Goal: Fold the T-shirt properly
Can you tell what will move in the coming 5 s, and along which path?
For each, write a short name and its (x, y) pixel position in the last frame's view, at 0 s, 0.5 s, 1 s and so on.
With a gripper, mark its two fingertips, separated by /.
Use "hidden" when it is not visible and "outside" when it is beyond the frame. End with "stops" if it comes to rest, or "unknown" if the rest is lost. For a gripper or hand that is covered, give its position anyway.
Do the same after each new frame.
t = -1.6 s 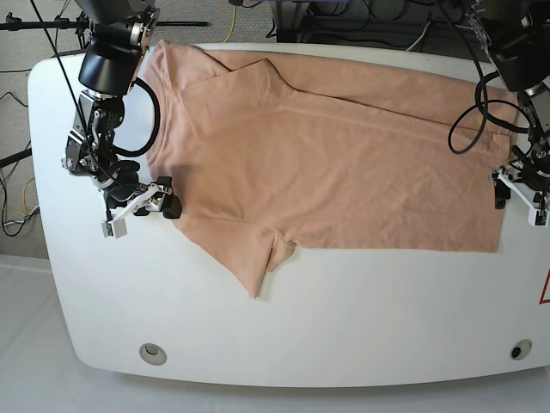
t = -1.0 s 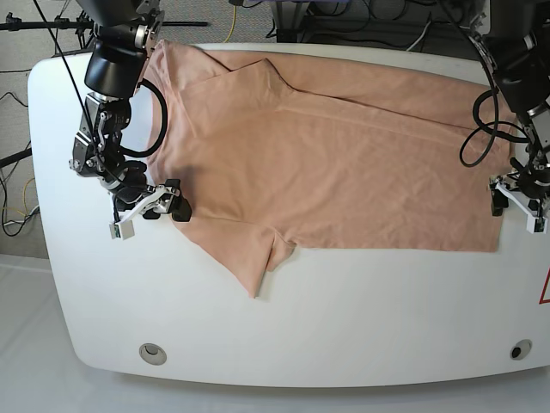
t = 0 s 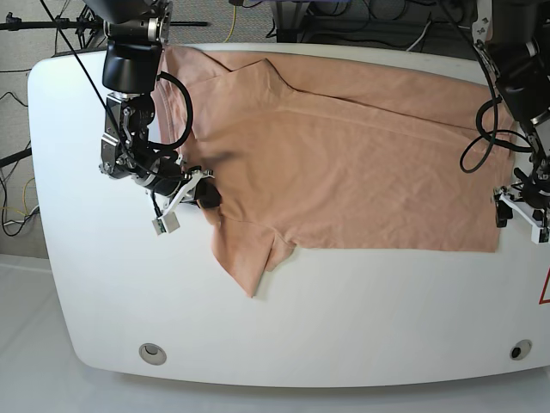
peach T-shirt: (325, 158) (325, 158) (325, 158) (325, 158) (325, 158) (325, 158) (322, 158) (321, 158) (317, 163) (310, 174) (305, 177)
robot's left gripper: (533, 227)/(503, 227) (521, 246)/(490, 246) (509, 237)/(479, 240) (514, 235)/(485, 238) (499, 237)/(470, 239) (493, 235)/(464, 237) (466, 235)/(462, 235) (464, 236)/(460, 236) (467, 248)/(463, 248) (468, 253)/(464, 252) (466, 234)/(463, 234)
robot's right gripper: (215, 202)/(212, 202) (212, 201)/(211, 201) (212, 201)/(211, 201) (211, 201)/(210, 201) (211, 201)/(210, 201) (211, 201)/(209, 201) (211, 201)/(209, 201) (210, 202)/(209, 202) (200, 214)/(199, 214) (185, 233)/(184, 233) (187, 214)/(186, 214)

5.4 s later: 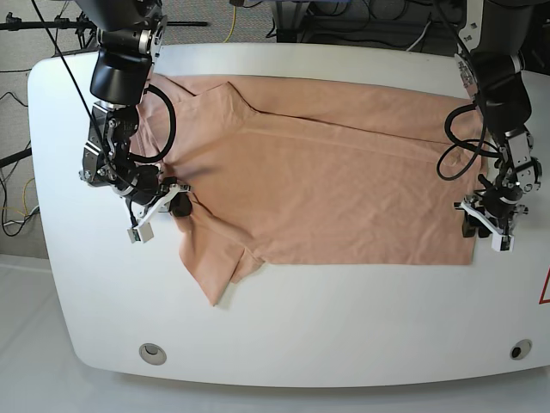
robot's left gripper: (480, 238)/(467, 237) (499, 261)/(469, 262) (478, 258)/(448, 257) (485, 245)/(455, 248) (488, 244)/(459, 247) (465, 248)/(435, 250) (447, 251)/(418, 251) (420, 247)/(417, 247) (421, 246)/(419, 246) (429, 249)/(427, 248) (433, 257)/(431, 257)
robot's right gripper: (188, 214)/(187, 214) (189, 213)/(188, 213) (189, 213)/(188, 213) (190, 213)/(189, 213) (190, 213)/(189, 213) (190, 213)/(189, 213) (190, 213)/(189, 213) (190, 213)/(189, 213) (190, 213)/(189, 213) (187, 221)/(186, 222) (190, 230)/(189, 230)

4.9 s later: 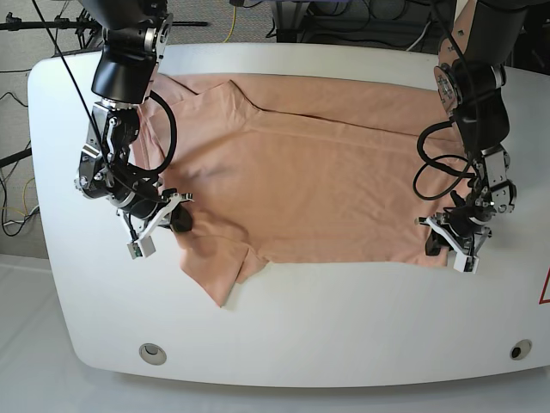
peach T-shirt: (299, 176) (301, 168) (305, 158) (311, 149) (318, 141) (323, 132) (327, 122) (332, 115) stops
robot's left gripper: (433, 255)/(431, 255) (441, 255)/(438, 254) (452, 231)/(450, 230) (471, 226)/(468, 225) (491, 221)/(488, 220) (495, 193)/(493, 192) (492, 168)/(490, 166) (504, 155)/(502, 153) (503, 147)/(501, 145) (510, 152)/(502, 144) (520, 160)/(504, 144)
robot's right gripper: (189, 229)/(188, 229) (196, 217)/(195, 217) (194, 200)/(192, 200) (193, 191)/(192, 192) (195, 184)/(193, 184) (195, 167)/(194, 168) (194, 146)/(193, 147) (195, 131)/(194, 131) (195, 121)/(193, 122) (194, 126)/(192, 127) (193, 127)/(192, 127)

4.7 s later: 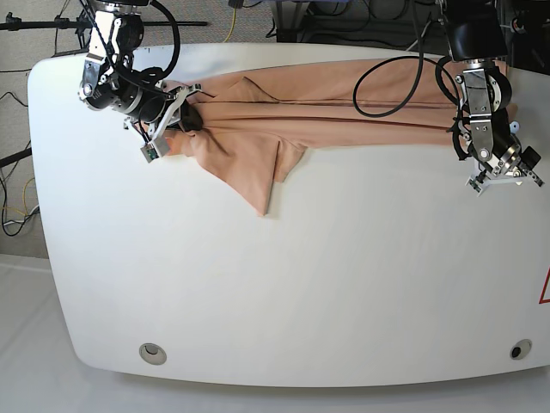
peach T-shirt: (331, 114) (330, 114) (329, 114) (327, 114) (325, 115) (324, 115) (323, 115) (323, 115) (323, 115) (329, 118) (342, 121)
robot's left gripper: (518, 160)/(504, 146) (520, 161)/(504, 145) (530, 145)/(512, 129) outside/(542, 133) outside/(546, 174) (533, 171)/(518, 154) (519, 148)/(509, 135) (491, 124)/(485, 117) (465, 116)/(463, 114) (468, 107)/(465, 104) (481, 116)/(479, 115)
robot's right gripper: (194, 126)/(192, 127) (193, 127)/(192, 127) (193, 127)/(192, 127) (192, 131)/(191, 131) (190, 136)/(189, 136) (190, 136)/(189, 137) (190, 136)/(189, 137) (190, 137)/(189, 137) (190, 137)/(189, 137) (193, 136)/(192, 137) (199, 137)/(198, 138)

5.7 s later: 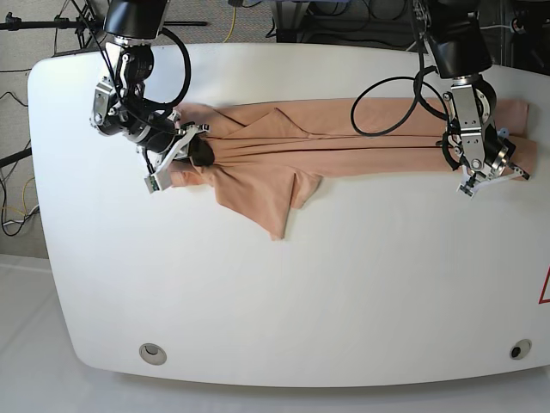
peach T-shirt: (343, 147) (337, 169) (319, 193) (297, 213) (297, 209) (298, 202) (293, 198) stops
robot's left gripper: (479, 143)/(477, 141) (468, 170)/(467, 169) (442, 208)/(440, 207) (407, 223)/(405, 222) (409, 218)/(407, 217) (428, 208)/(426, 207) (439, 217)/(436, 216) (452, 237)/(449, 236) (452, 247)/(450, 246) (452, 245)/(449, 244) (463, 242)/(461, 240)
robot's right gripper: (203, 161)/(202, 161) (201, 180)/(200, 180) (188, 199)/(186, 199) (177, 211)/(176, 211) (177, 211)/(175, 211) (175, 211)/(174, 211) (161, 207)/(159, 207) (156, 213)/(155, 213) (166, 211)/(144, 210) (170, 215)/(139, 214) (170, 249)/(139, 247)

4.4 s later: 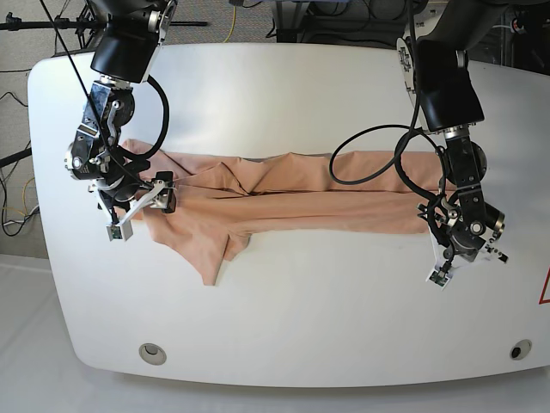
robot's left gripper: (452, 245)/(449, 244) (458, 244)/(455, 242) (491, 244)/(488, 242) (503, 225)/(500, 224) (511, 214)/(509, 212) (512, 214)/(509, 213) (511, 215)/(509, 214) (512, 215)/(509, 213) (511, 214)/(509, 213) (510, 210)/(507, 209) (510, 210)/(507, 209)
robot's right gripper: (171, 211)/(140, 210) (168, 244)/(137, 242) (183, 257)/(154, 253) (185, 259)/(157, 255) (190, 263)/(163, 260) (214, 262)/(187, 261) (228, 250)/(200, 253) (214, 247)/(211, 247) (214, 248)/(211, 249) (214, 243)/(211, 244) (207, 233)/(204, 234)

